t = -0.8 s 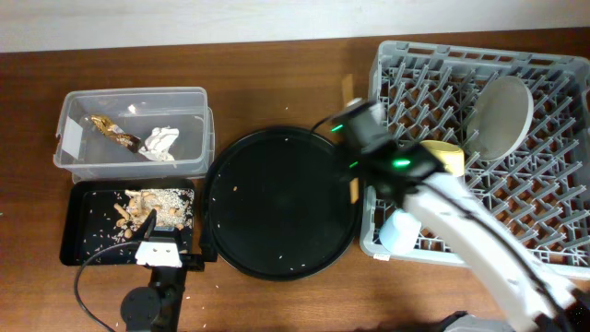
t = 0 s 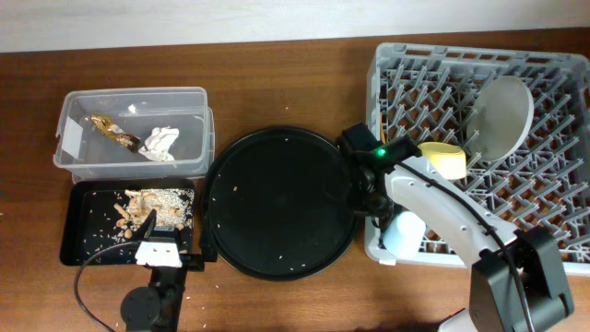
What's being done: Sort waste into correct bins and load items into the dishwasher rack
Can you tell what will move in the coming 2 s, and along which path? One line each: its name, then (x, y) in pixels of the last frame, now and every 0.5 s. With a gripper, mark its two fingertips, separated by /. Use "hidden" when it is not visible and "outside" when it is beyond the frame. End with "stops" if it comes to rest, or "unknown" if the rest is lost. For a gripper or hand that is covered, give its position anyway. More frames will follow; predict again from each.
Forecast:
light blue cup: (404, 234) (410, 238) (417, 242) stops
robot's right gripper: (370, 209)/(370, 209) (349, 201)/(398, 181) (450, 208)/(513, 201) (396, 202)/(443, 192) (394, 206)/(439, 197)

